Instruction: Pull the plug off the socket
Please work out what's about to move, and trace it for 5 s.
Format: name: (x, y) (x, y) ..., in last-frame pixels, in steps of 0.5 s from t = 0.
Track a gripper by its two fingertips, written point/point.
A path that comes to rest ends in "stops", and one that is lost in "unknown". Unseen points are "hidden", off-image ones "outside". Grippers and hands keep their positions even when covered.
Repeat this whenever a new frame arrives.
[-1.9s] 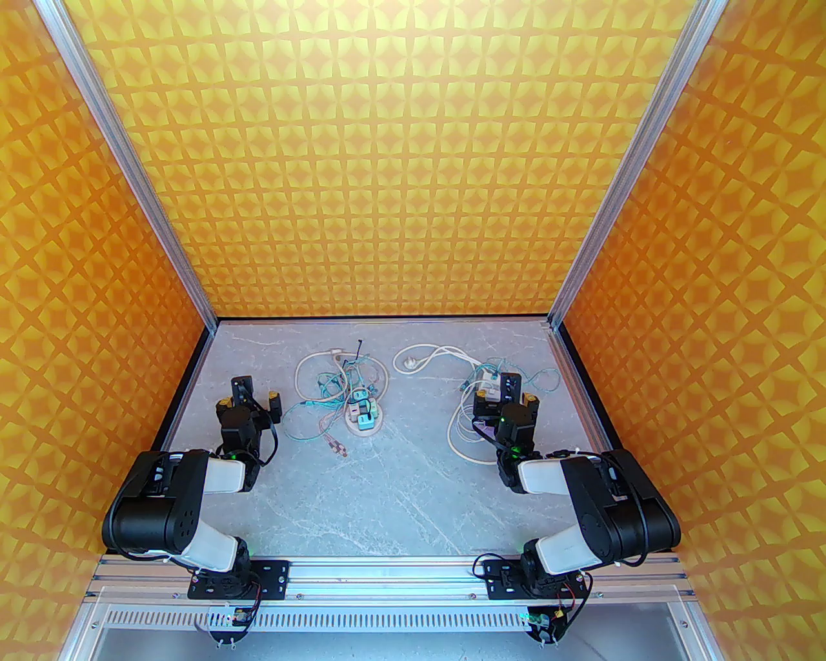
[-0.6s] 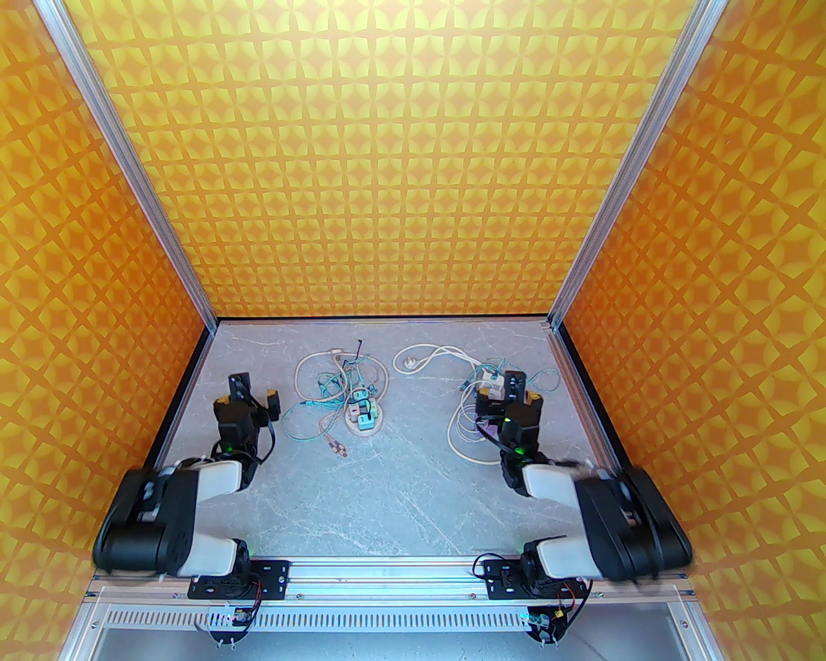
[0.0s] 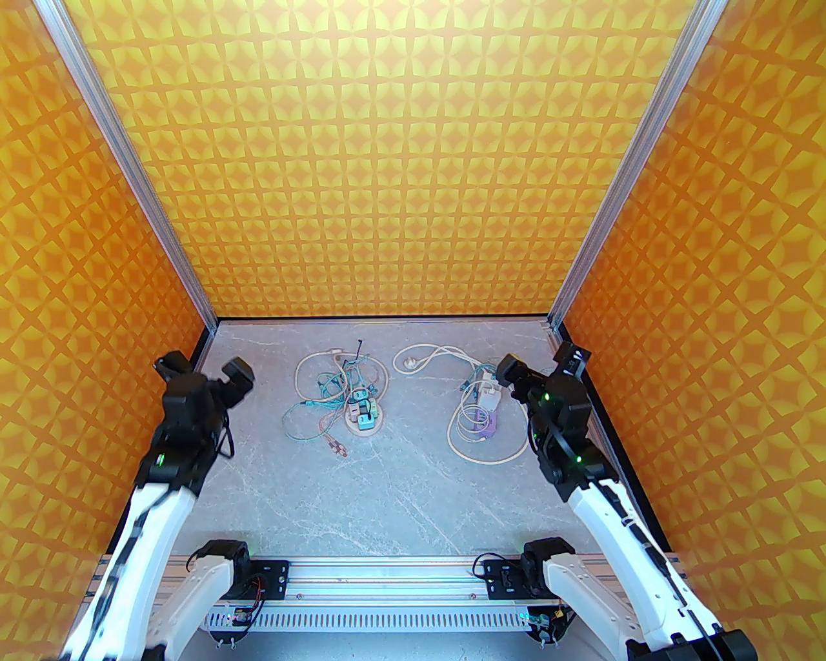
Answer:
purple power strip: (488, 409) (488, 409) (488, 409) (488, 409) (483, 411) (479, 413) (460, 421) stops
left gripper: (165, 363)/(240, 363) (259, 393)/(320, 401) (333, 418)/(383, 430) (346, 420)/(395, 432) (345, 419)/(394, 432) (343, 418)/(392, 432) (347, 422)/(396, 435) (347, 422)/(396, 435) (374, 432)/(416, 447) (391, 417)/(426, 430) (403, 415)/(433, 429)
right gripper: (505, 360)/(568, 373) (485, 386)/(539, 385) (476, 393)/(514, 391) (474, 390)/(505, 389) (469, 392)/(499, 391) (465, 395)/(493, 394) (441, 404)/(470, 403) stops

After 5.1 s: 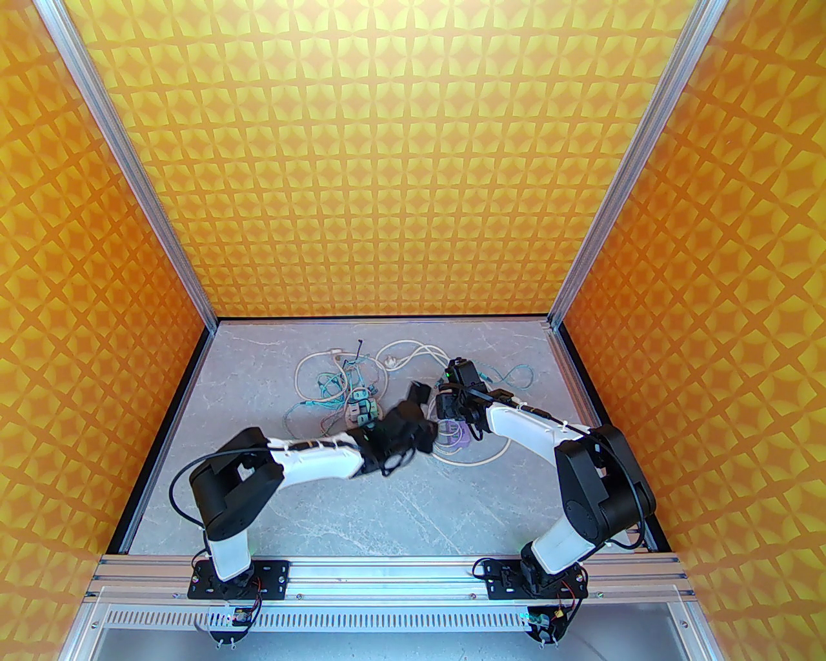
left gripper: (405, 416)/(435, 430) (407, 411)/(438, 422) (438, 381)/(466, 391) (452, 400)/(479, 412) (447, 404)/(470, 412) (446, 404)/(468, 411) (443, 401)/(465, 407) (441, 398)/(463, 404) (441, 396)/(463, 403) (439, 389)/(461, 396) (436, 382)/(458, 390)
right gripper: (440, 404)/(470, 403) (441, 399)/(483, 396) (483, 429)/(525, 430) (492, 434)/(534, 439) (485, 436)/(527, 439) (470, 436)/(504, 431) (461, 434)/(485, 425) (458, 431)/(477, 423) (455, 428)/(474, 420) stops

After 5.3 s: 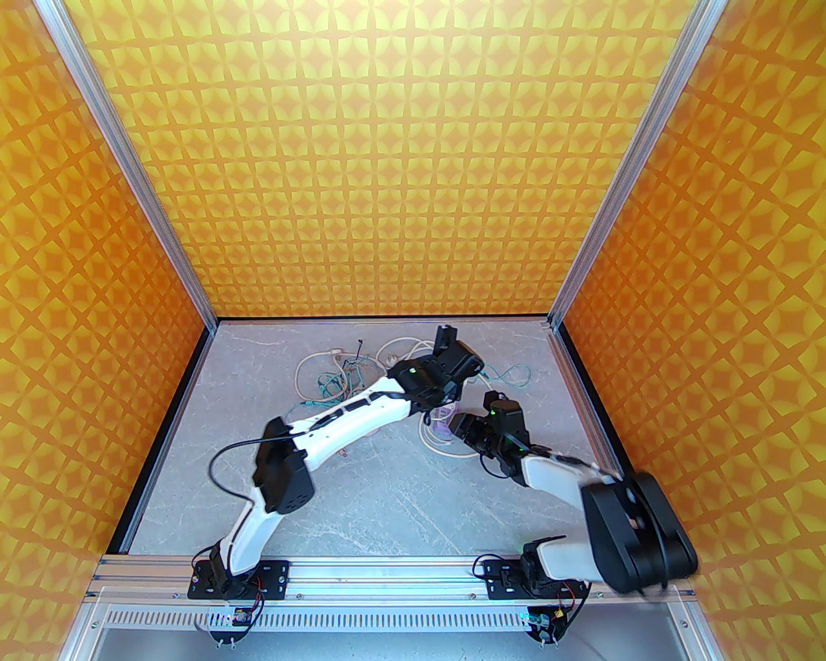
left gripper: (435, 378)/(457, 386) (419, 406)/(441, 414) (402, 435)/(425, 442) (398, 453)/(421, 460) (400, 432)/(437, 438) (400, 399)/(441, 405) (404, 391)/(438, 395) (424, 397)/(445, 402) (431, 400)/(448, 406) stops
right gripper: (453, 421)/(474, 414) (460, 414)/(481, 410) (467, 408)/(489, 406) (469, 408)/(490, 407) (468, 411)/(490, 409) (459, 397)/(486, 393) (449, 377)/(474, 378) (439, 374)/(463, 379) stops

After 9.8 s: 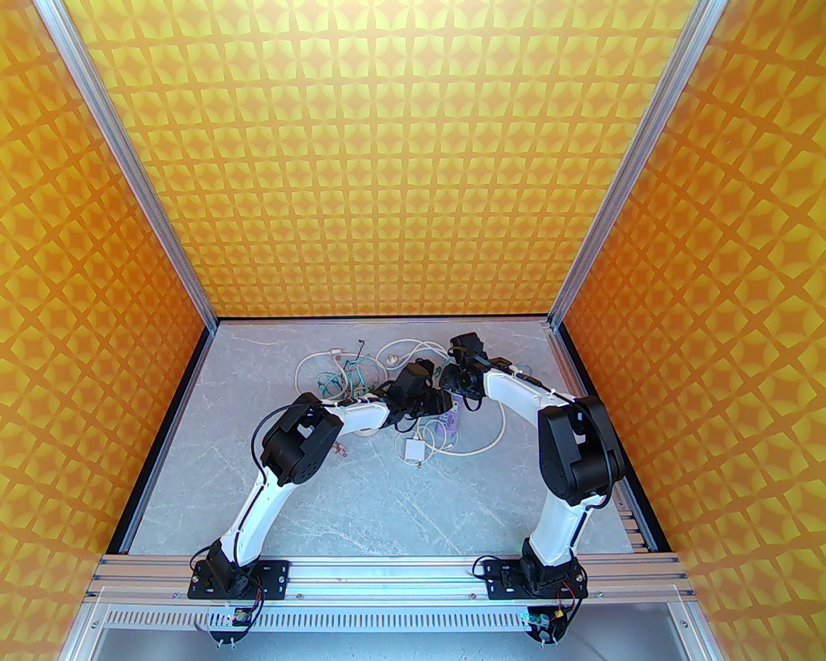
left gripper: (438, 394)/(450, 400) (441, 393)/(454, 399) (443, 393)/(456, 399) (444, 393)/(457, 399) (444, 394)/(458, 400) (429, 372)/(463, 382) (405, 372)/(452, 383) (396, 375)/(441, 386) (372, 375)/(418, 386) (358, 391)/(399, 401) (358, 414)/(389, 423)
right gripper: (443, 380)/(465, 383) (447, 377)/(469, 381) (444, 374)/(466, 378) (445, 370)/(467, 374) (454, 359)/(476, 364) (491, 367)/(510, 375) (514, 383)/(530, 399) (521, 379)/(540, 405) (513, 367)/(543, 399) (486, 371)/(521, 394) (451, 385)/(486, 395)

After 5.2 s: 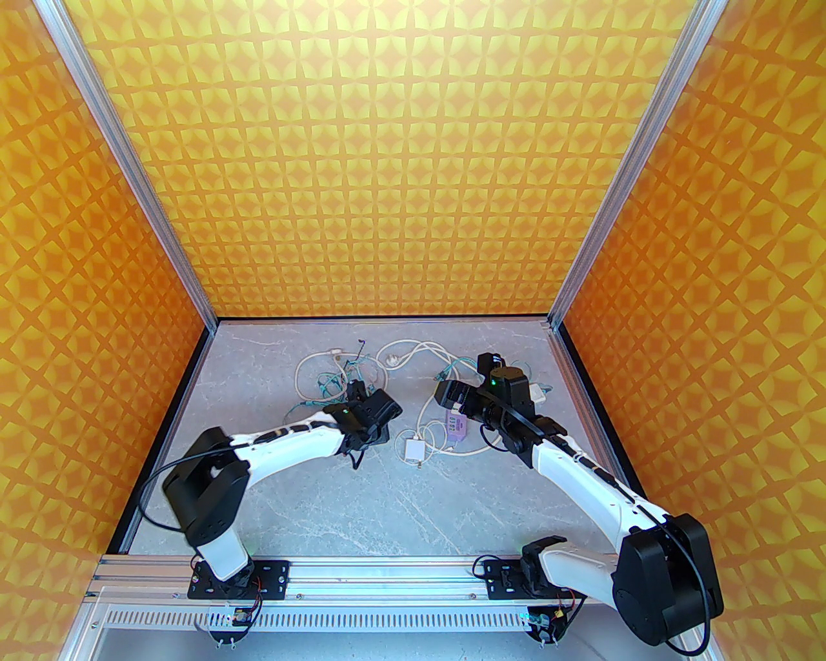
left gripper: (357, 423)/(385, 432) (358, 420)/(382, 429) (359, 417)/(379, 425) (357, 420)/(375, 427) (356, 421)/(374, 427) (355, 419)/(374, 426) (355, 416)/(373, 423) stops
right gripper: (438, 391)/(472, 395) (428, 397)/(458, 401) (418, 403)/(444, 407) (390, 405)/(406, 413) (377, 406)/(389, 416) stops

